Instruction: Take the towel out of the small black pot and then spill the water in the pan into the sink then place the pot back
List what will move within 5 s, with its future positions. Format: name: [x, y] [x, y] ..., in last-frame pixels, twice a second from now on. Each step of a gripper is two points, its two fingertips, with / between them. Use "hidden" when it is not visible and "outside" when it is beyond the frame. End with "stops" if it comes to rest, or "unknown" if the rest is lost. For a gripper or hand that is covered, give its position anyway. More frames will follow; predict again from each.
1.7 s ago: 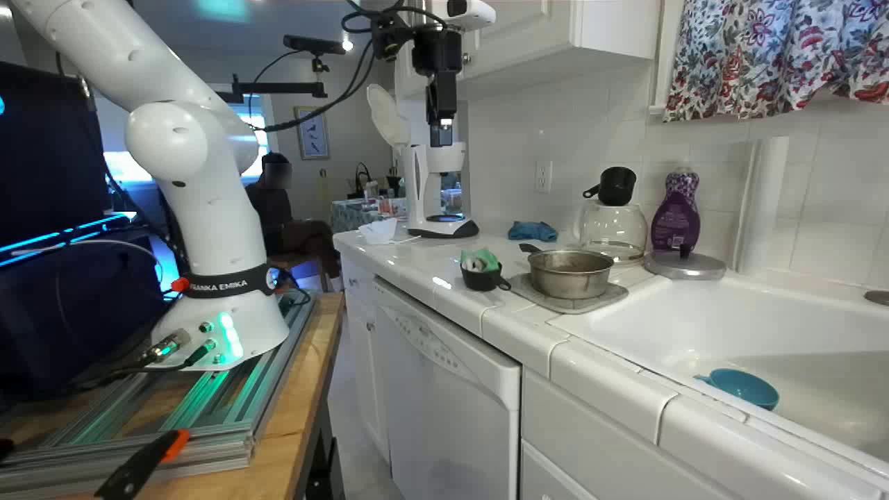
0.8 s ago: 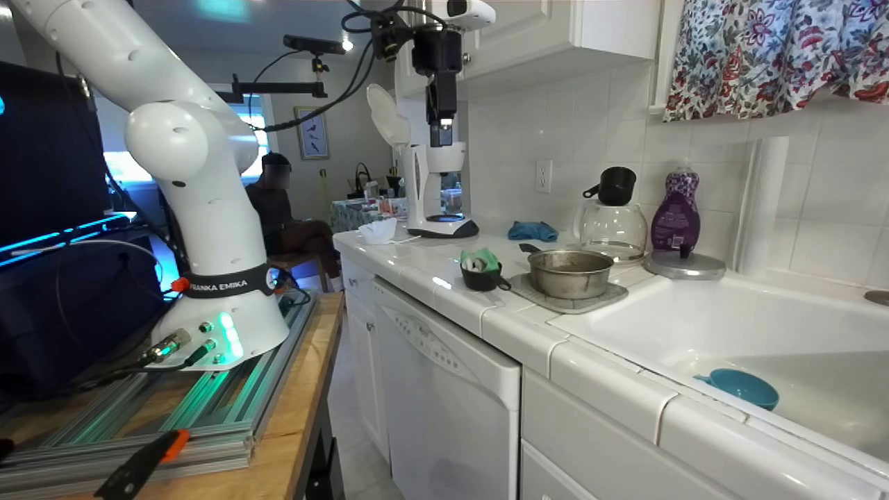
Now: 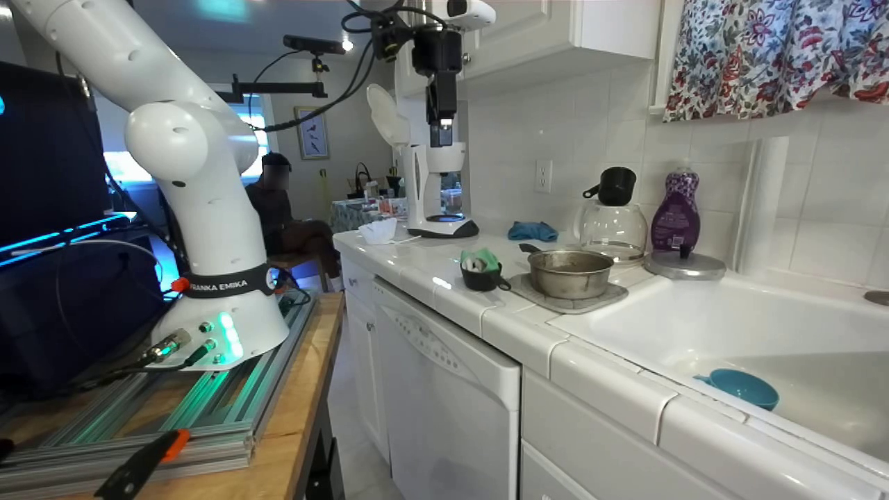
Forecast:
green and white towel: [481, 264] [481, 264] [481, 264] [481, 264] [481, 264] [481, 264] [481, 264] [486, 263] [492, 264] [488, 257] [474, 228]
gripper: [446, 145]/[439, 147] [446, 145]/[439, 147] [446, 145]/[439, 147] [446, 145]/[439, 147] [462, 179]/[450, 178] [464, 232]/[451, 226] [473, 255]/[457, 249] [483, 261]/[469, 256] [480, 259]/[476, 258] [476, 255]/[475, 254] [465, 190]/[463, 191]

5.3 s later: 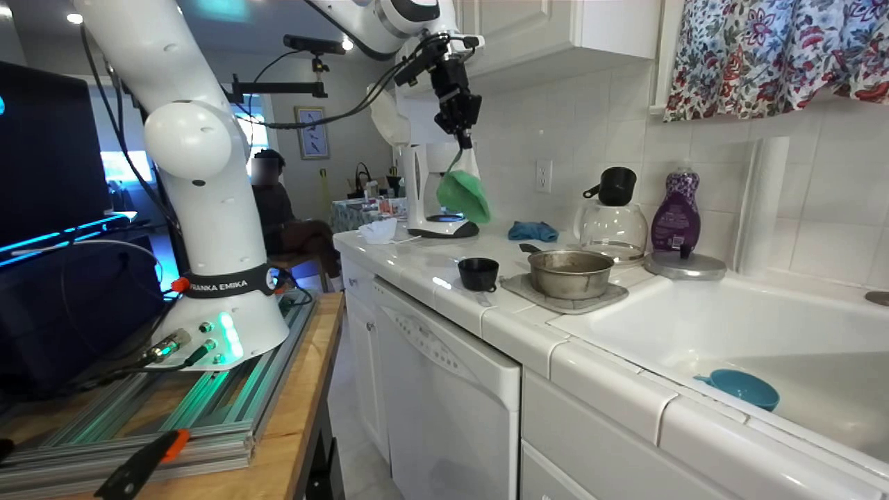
green and white towel: [464, 189] [477, 191] [449, 239] [438, 256] [436, 262] stops
gripper: [469, 149]/[467, 150] [484, 155]/[482, 155] [451, 206]/[449, 205] [438, 234]/[429, 228] [470, 221]/[440, 212] [498, 225]/[450, 215] [488, 238]/[439, 225] [487, 267]/[440, 249] [498, 279]/[454, 262] [500, 280]/[459, 264] [495, 289]/[464, 276]

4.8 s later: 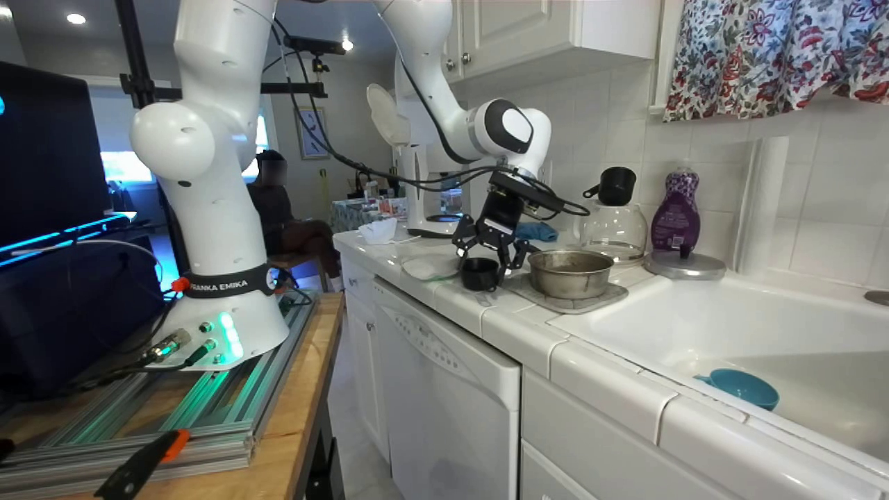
small black pot: [481, 275] [483, 272] [485, 269] [481, 265] [486, 233] [510, 221] [529, 212] [540, 209] [549, 209] [568, 212] [576, 210]
gripper: [498, 285]/[462, 271] [490, 287]/[472, 280] [484, 280]/[482, 279] [479, 277]/[477, 276] [476, 247]/[473, 246] [484, 238]/[481, 237] [500, 233]/[498, 232] [504, 230]/[502, 229] [513, 225]/[511, 223] [529, 225]/[528, 223] [535, 219]/[535, 217]

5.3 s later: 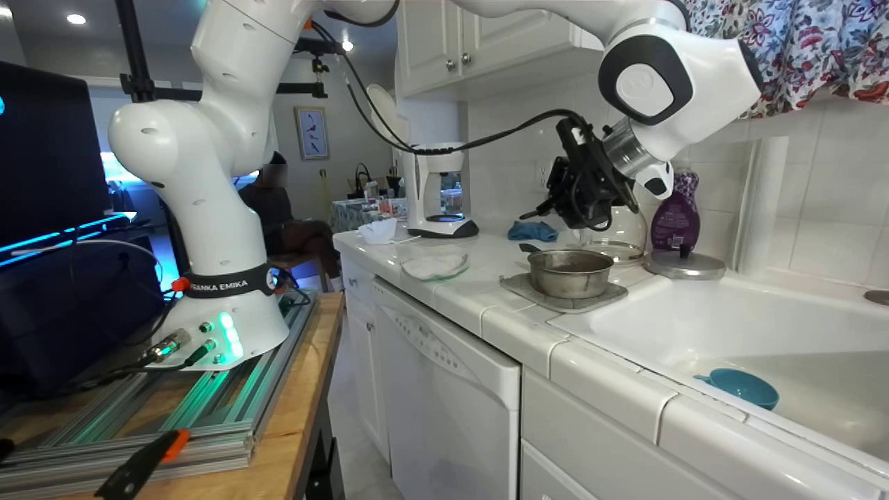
small black pot: [581, 207] [577, 205] [574, 204] [568, 205] [558, 214] [553, 219] [542, 228] [535, 235] stops
gripper: [540, 216]/[539, 214] [540, 216]/[540, 214] [538, 212]/[537, 210] [535, 216]/[534, 214] [526, 223]/[525, 221] [526, 226]/[526, 224] [511, 233]/[510, 231] [506, 243]/[505, 241] [509, 248]/[501, 236] [520, 253]/[505, 230] [523, 244]/[505, 223]

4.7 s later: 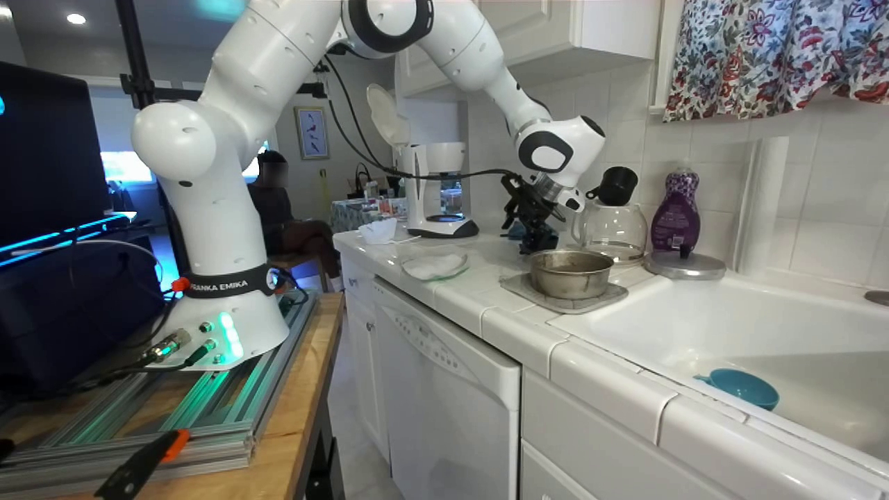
gripper: [522, 253]/[506, 231] [522, 235]/[501, 216] [542, 223]/[516, 209] [529, 237]/[504, 217] [552, 245]/[536, 222] [570, 253]/[567, 230] [573, 271]/[579, 248] [578, 298]/[576, 274] [589, 282]/[587, 273] [590, 271]/[590, 269] [588, 271]/[588, 269]

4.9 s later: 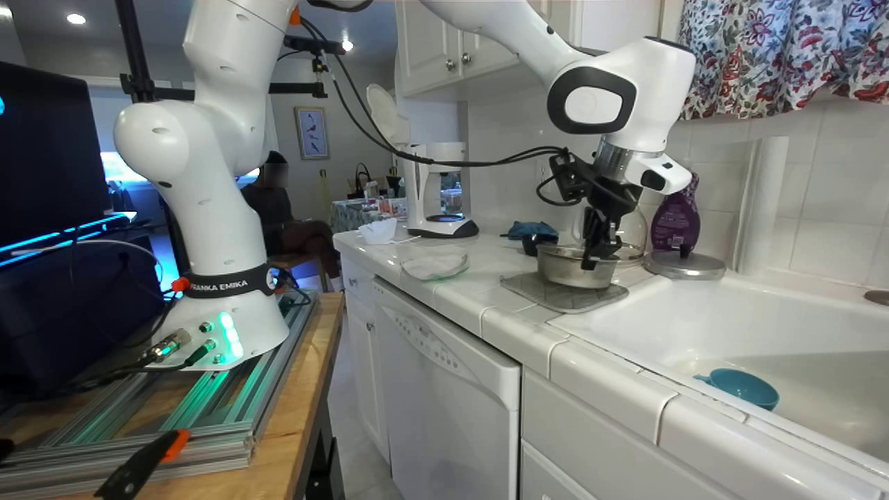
silver metal pan: [576, 265] [591, 267] [617, 259] [647, 248] [678, 236] [782, 184] [822, 132] [836, 101] [837, 90] [818, 92] [813, 82]
gripper: [587, 270]/[587, 269] [592, 269]/[592, 267] [599, 260]/[600, 258] [601, 244]/[602, 243] [649, 238]/[650, 236] [761, 193]/[761, 191] [814, 132]/[812, 131] [836, 95]/[833, 95] [838, 82]/[835, 83] [807, 73]/[804, 75] [804, 50]/[801, 53]

